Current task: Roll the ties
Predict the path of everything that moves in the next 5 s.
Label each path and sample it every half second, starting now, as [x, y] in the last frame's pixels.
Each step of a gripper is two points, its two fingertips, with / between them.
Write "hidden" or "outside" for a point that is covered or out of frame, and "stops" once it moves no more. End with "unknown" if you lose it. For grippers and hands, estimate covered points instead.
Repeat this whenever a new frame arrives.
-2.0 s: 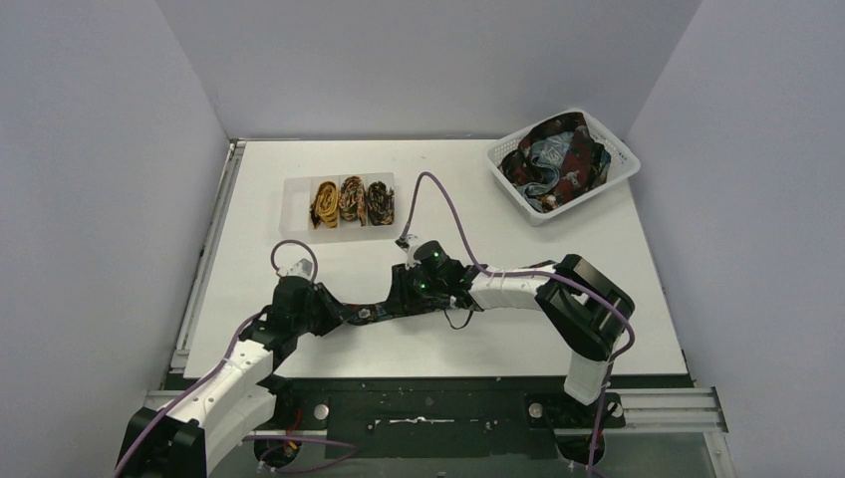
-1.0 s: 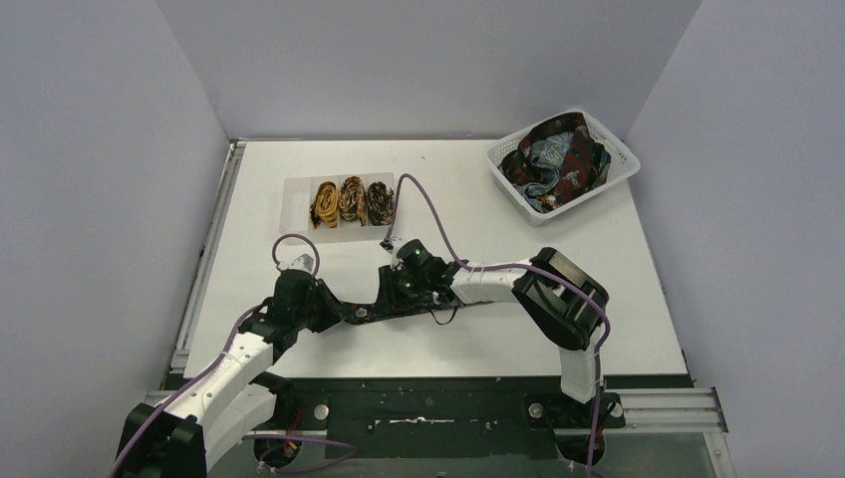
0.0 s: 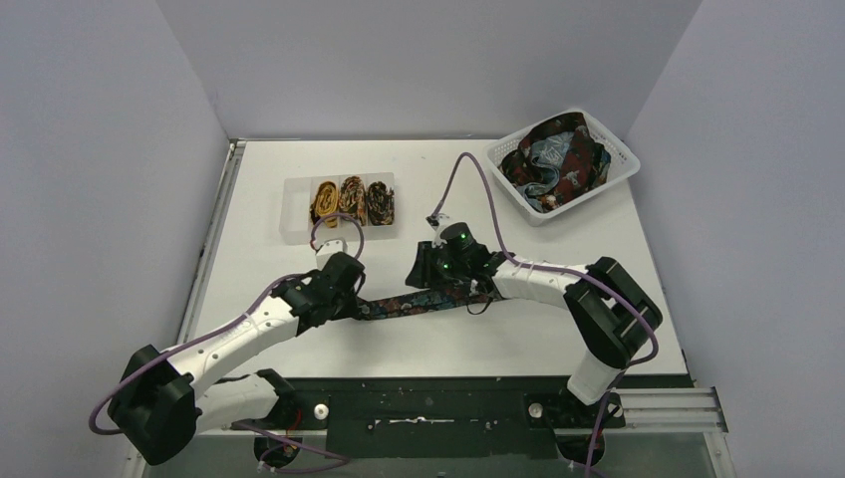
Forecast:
dark floral tie: [432, 301] [439, 299] [446, 296] [454, 294] [456, 293] [457, 292] [458, 292] [458, 292] [437, 304] [423, 311] [421, 312]
robot's left gripper: [348, 306]/[354, 305] [361, 302]/[367, 302] [382, 298]/[389, 298] [403, 299]/[419, 303] [415, 281]/[442, 283] [346, 303]/[370, 292] [337, 310]/[359, 297] [336, 312]/[358, 299] [333, 314]/[356, 301] [323, 314]/[346, 300] [319, 315]/[343, 299]
robot's right gripper: [406, 282]/[414, 281] [423, 281]/[433, 281] [439, 278]/[451, 280] [445, 273]/[460, 276] [438, 273]/[458, 276] [413, 305]/[427, 271] [416, 317]/[416, 279] [411, 315]/[408, 284] [402, 312]/[400, 291] [373, 331]/[371, 300] [385, 333]/[383, 289]

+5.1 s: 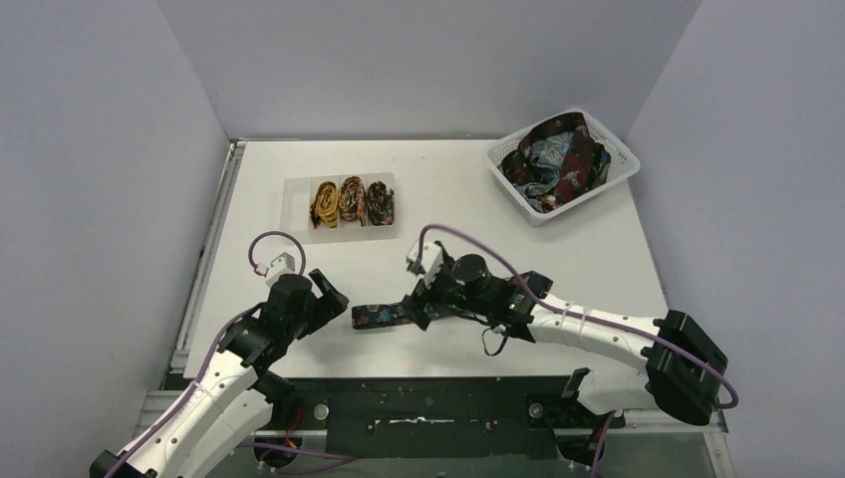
robot's left gripper: [319, 316]/[345, 299] [323, 323]/[349, 305] [327, 327]/[352, 310] [330, 328]/[355, 312] [334, 328]/[358, 312] [335, 326]/[359, 310] [334, 326]/[358, 310] [334, 327]/[358, 311] [335, 326]/[359, 311] [341, 330]/[364, 315] [348, 324]/[371, 312]
robot's right gripper: [399, 307]/[420, 270] [400, 301]/[416, 298] [392, 310]/[396, 310] [389, 315]/[392, 314] [393, 316]/[397, 315] [395, 309]/[401, 308] [388, 313]/[393, 312] stops

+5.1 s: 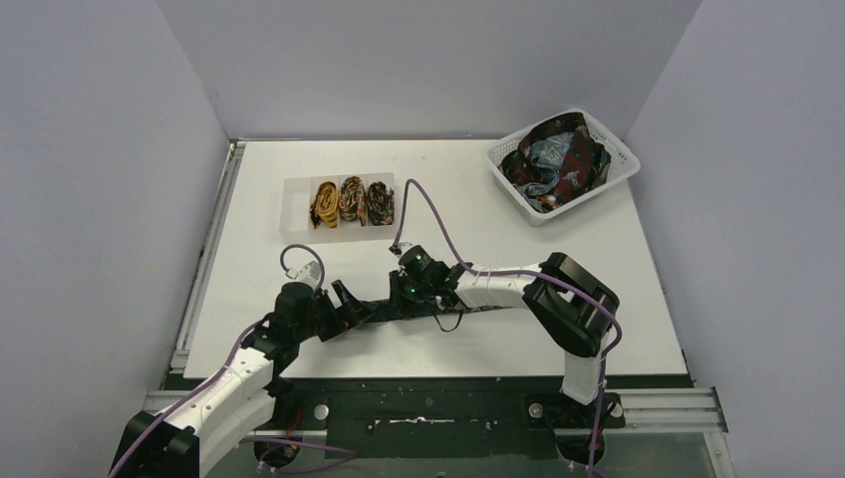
dark floral tie: [426, 306] [427, 306] [428, 306] [430, 306] [428, 301] [425, 293] [428, 290] [434, 290] [448, 289] [459, 289] [465, 287]
robot's left gripper: [350, 322]/[372, 310] [349, 316]/[369, 306] [358, 312]/[373, 306] [359, 307]/[367, 304] [349, 298]/[355, 296] [338, 297]/[345, 294] [338, 287]/[345, 286] [348, 285]/[356, 285] [365, 286]/[372, 287] [371, 284]/[378, 286] [372, 289]/[380, 292]
robot's right gripper: [387, 315]/[391, 314] [386, 314]/[390, 313] [386, 313]/[390, 312] [385, 313]/[390, 312] [384, 305]/[398, 302] [420, 277]/[438, 274] [429, 275]/[448, 273] [448, 269]/[468, 268] [461, 267]/[482, 268] [466, 268]/[488, 270] [475, 267]/[499, 272]

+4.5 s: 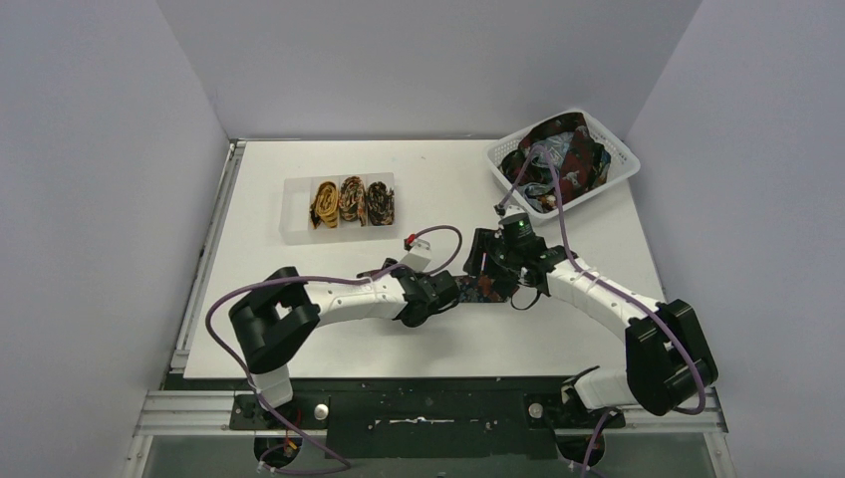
dark floral tie: [459, 289] [465, 287] [461, 286] [445, 287] [426, 289] stops
robot's left gripper: [371, 284]/[378, 286] [372, 289]/[380, 292] [381, 284]/[411, 294] [336, 283]/[371, 274] [307, 303]/[336, 281] [313, 308]/[340, 286] [311, 310]/[339, 288] [313, 312]/[340, 290] [323, 318]/[348, 295] stops
robot's right gripper: [466, 268]/[488, 270] [475, 267]/[499, 272] [474, 266]/[500, 272] [429, 276]/[458, 265] [386, 302]/[395, 263] [375, 309]/[380, 271] [372, 308]/[374, 279] [376, 311]/[376, 295] [384, 317]/[385, 279] [408, 301]/[431, 267] [408, 290]/[423, 289]

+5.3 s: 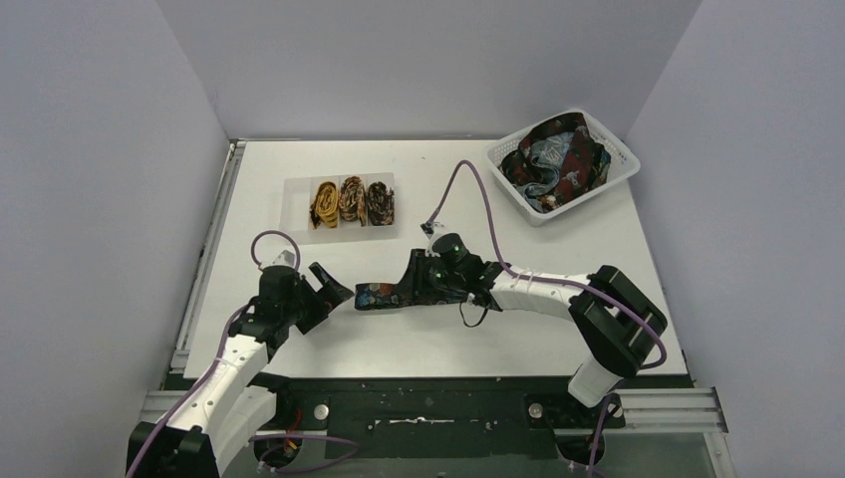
dark floral tie: [424, 293] [424, 293] [426, 293] [429, 292] [430, 292] [430, 292] [432, 291] [428, 283] [425, 276] [431, 272] [442, 269]
robot's left gripper: [327, 313]/[351, 292] [332, 309]/[356, 289] [342, 305]/[365, 289] [351, 299]/[373, 288] [354, 296]/[375, 289] [365, 293]/[377, 290] [366, 290]/[375, 288] [360, 284]/[370, 282] [354, 279]/[367, 277] [355, 273]/[370, 273] [372, 268]/[386, 271]
robot's right gripper: [396, 289]/[404, 288] [392, 295]/[401, 295] [396, 294]/[406, 294] [396, 293]/[405, 293] [396, 292]/[406, 293] [396, 292]/[405, 293] [396, 291]/[406, 292] [400, 277]/[416, 278] [440, 272]/[459, 274] [446, 271]/[466, 272] [465, 268]/[485, 272]

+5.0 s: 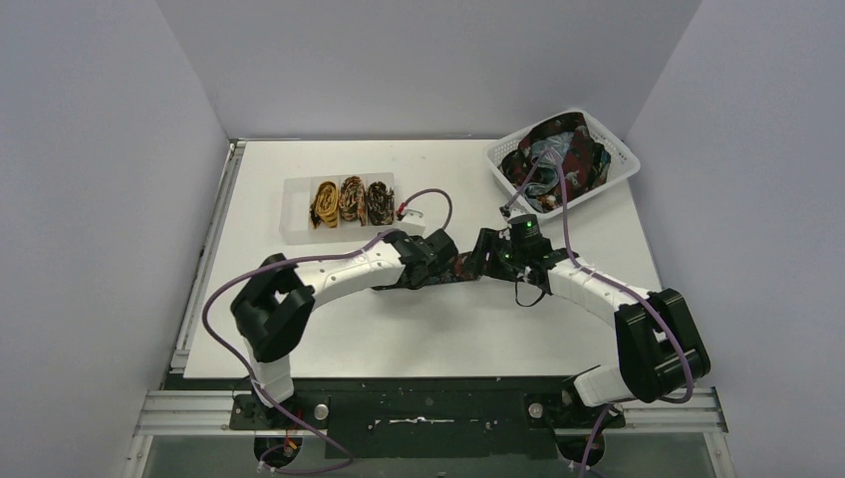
dark floral tie: [442, 269] [450, 269] [446, 268] [432, 267] [432, 267] [430, 277] [429, 289] [428, 300] stops
robot's left gripper: [372, 269]/[386, 271] [392, 273]/[410, 279] [406, 266]/[436, 271] [346, 263]/[379, 254] [316, 294]/[344, 278] [317, 295]/[345, 279] [316, 296]/[344, 280] [316, 300]/[344, 285] [320, 302]/[348, 287] [327, 298]/[354, 284] [342, 294]/[366, 280]
robot's right gripper: [465, 268]/[484, 272] [480, 268]/[500, 275] [476, 267]/[495, 273] [427, 268]/[452, 247] [406, 276]/[416, 241] [402, 281]/[409, 247] [395, 287]/[399, 258] [394, 315]/[396, 296] [395, 328]/[397, 290] [408, 315]/[418, 274] [414, 282]/[439, 281]

